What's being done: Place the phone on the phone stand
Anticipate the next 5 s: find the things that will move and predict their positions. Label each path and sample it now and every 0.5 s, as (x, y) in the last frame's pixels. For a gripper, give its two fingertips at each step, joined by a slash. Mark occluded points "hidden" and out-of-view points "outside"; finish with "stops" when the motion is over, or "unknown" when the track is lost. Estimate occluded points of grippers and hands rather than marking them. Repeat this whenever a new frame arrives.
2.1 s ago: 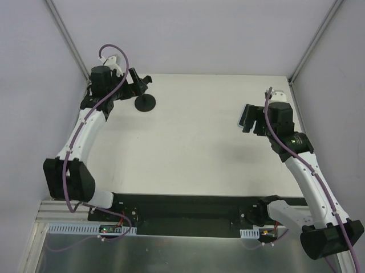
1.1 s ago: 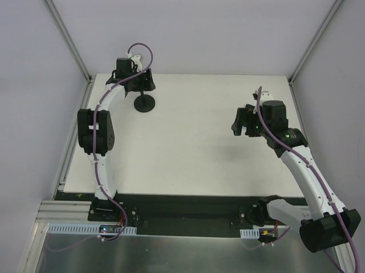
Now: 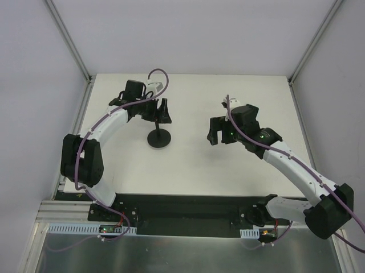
black phone stand with round base: (159, 131) (163, 135) (163, 135) (163, 135) (164, 137) (168, 140) (171, 141) stops
robot's left gripper: (160, 118)/(172, 121) (159, 114)/(173, 119) (152, 109)/(165, 114) (140, 105)/(158, 110) (141, 106)/(158, 111) (141, 106)/(158, 110) (144, 107)/(160, 111) (147, 109)/(163, 112) (151, 112)/(166, 115) stops
robot's right gripper: (208, 137)/(226, 133) (198, 136)/(216, 131) (176, 129)/(191, 126) (160, 114)/(171, 124) (164, 118)/(168, 122) (172, 121)/(175, 126) (176, 118)/(185, 131) (186, 117)/(202, 125) (224, 99)/(243, 104) (237, 114)/(255, 117) (237, 112)/(254, 116)

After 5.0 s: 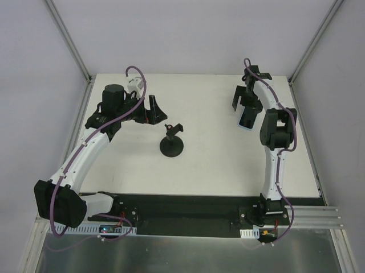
black phone in light blue case: (249, 117) (249, 117) (249, 117) (249, 118) (249, 118) (249, 121) (247, 128) (240, 123) (222, 123) (205, 129) (199, 126)
robot's left gripper: (152, 113)/(167, 116) (153, 114)/(168, 116) (154, 114)/(168, 117) (155, 114)/(169, 117) (155, 114)/(169, 116) (155, 114)/(169, 116) (156, 113)/(170, 116) (158, 113)/(171, 116) (183, 112)/(193, 114) (202, 127)/(208, 128) (201, 123)/(202, 124)
robot's right gripper: (237, 111)/(254, 114) (239, 117)/(255, 122) (239, 118)/(256, 122) (241, 122)/(258, 126) (241, 120)/(257, 124) (243, 121)/(255, 123) (241, 134)/(254, 136) (234, 127)/(247, 126) (220, 130)/(231, 123) (206, 141)/(215, 128) (208, 141)/(224, 127)

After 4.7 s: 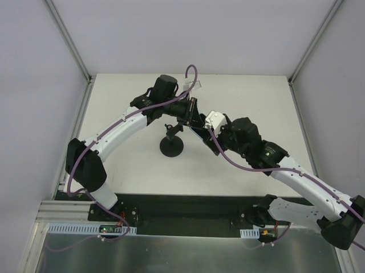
black phone in light blue case: (204, 130) (196, 124) (189, 118) (193, 124) (200, 138) (208, 152) (207, 151) (206, 149) (201, 141) (202, 135) (203, 138)
robot's left gripper: (205, 127)/(206, 128) (189, 114)/(190, 114) (183, 117)/(184, 118) (186, 122)/(186, 123) (178, 112)/(188, 127) (195, 124)/(198, 139) (206, 151)/(205, 157) (203, 152)/(203, 154) (195, 142)/(195, 144) (196, 139)/(197, 141) (191, 131)/(197, 150)
robot's right gripper: (206, 141)/(216, 127) (211, 147)/(228, 135) (199, 130)/(207, 126) (193, 124)/(193, 121) (200, 128)/(200, 127) (211, 152)/(211, 150) (211, 155)/(211, 153) (207, 152)/(208, 138) (204, 141)/(210, 131) (196, 134)/(196, 132) (198, 133)/(199, 132)

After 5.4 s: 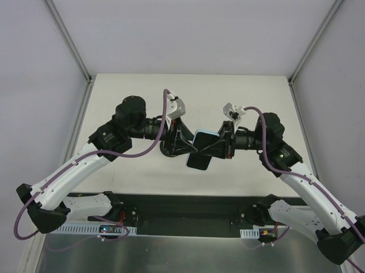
black phone in light blue case: (202, 150) (201, 158) (198, 152) (196, 148) (197, 146) (200, 145) (202, 148) (200, 148) (199, 147) (195, 145) (180, 134)
robot's left gripper: (197, 139)/(199, 149) (202, 148)/(202, 152) (200, 144)/(200, 145) (196, 136)/(196, 138) (196, 133)/(199, 147) (196, 133)/(198, 146) (201, 143)/(201, 146) (201, 144)/(201, 147) (202, 144)/(201, 149) (202, 143)/(202, 145) (183, 124)/(184, 126)
robot's right gripper: (199, 151)/(200, 149) (198, 159)/(198, 158) (195, 159)/(197, 149) (191, 155)/(191, 154) (193, 156)/(193, 155) (197, 154)/(197, 153) (198, 159)/(198, 157) (195, 157)/(195, 156) (194, 157)/(194, 156) (192, 158)/(192, 157) (193, 149)/(204, 136)

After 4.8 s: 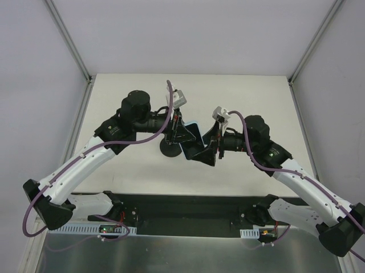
black phone stand with round base: (172, 141) (172, 141) (172, 141) (172, 141) (169, 142) (177, 149) (178, 151) stops
black phone in light blue case: (191, 141) (157, 118) (154, 117) (154, 118) (156, 118) (173, 135) (184, 137) (194, 136) (196, 136) (194, 137) (193, 138)
robot's left gripper: (196, 135)/(196, 136) (156, 112)/(158, 113) (153, 111)/(155, 111) (153, 111)/(155, 112) (155, 111)/(157, 112) (175, 128)/(176, 130) (198, 135)/(197, 137) (202, 133)/(202, 134) (201, 131)/(201, 133) (199, 134)/(199, 136) (197, 134)/(197, 135)
robot's right gripper: (191, 157)/(196, 142) (189, 141)/(203, 133) (178, 129)/(186, 124) (178, 129)/(183, 126) (180, 126)/(180, 126) (186, 130)/(187, 130) (186, 134)/(186, 134) stops

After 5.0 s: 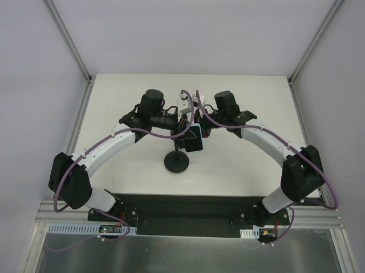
black phone stand with round base: (178, 152) (177, 154) (177, 153) (176, 149) (176, 143) (179, 143) (165, 138) (165, 147) (176, 160) (175, 158) (180, 164)
black phone in light blue case: (193, 138) (192, 139) (190, 139) (182, 140) (179, 137) (182, 135) (170, 129) (171, 142) (176, 153) (175, 151) (178, 156)
robot's left gripper: (197, 134)/(197, 135) (196, 135)/(196, 137) (196, 135)/(196, 136) (182, 135)/(183, 137) (174, 130)/(175, 131) (181, 127)/(183, 128) (168, 121)/(170, 122) (177, 139)/(178, 140) (182, 150)/(182, 151) (180, 147)/(180, 149) (183, 149)/(184, 154)
robot's right gripper: (188, 134)/(188, 134) (187, 135)/(187, 134) (187, 134)/(187, 134) (187, 133)/(187, 133) (187, 128)/(188, 128) (194, 129)/(195, 129) (200, 130)/(202, 129) (188, 150)/(197, 136) (187, 158)/(191, 142) stops

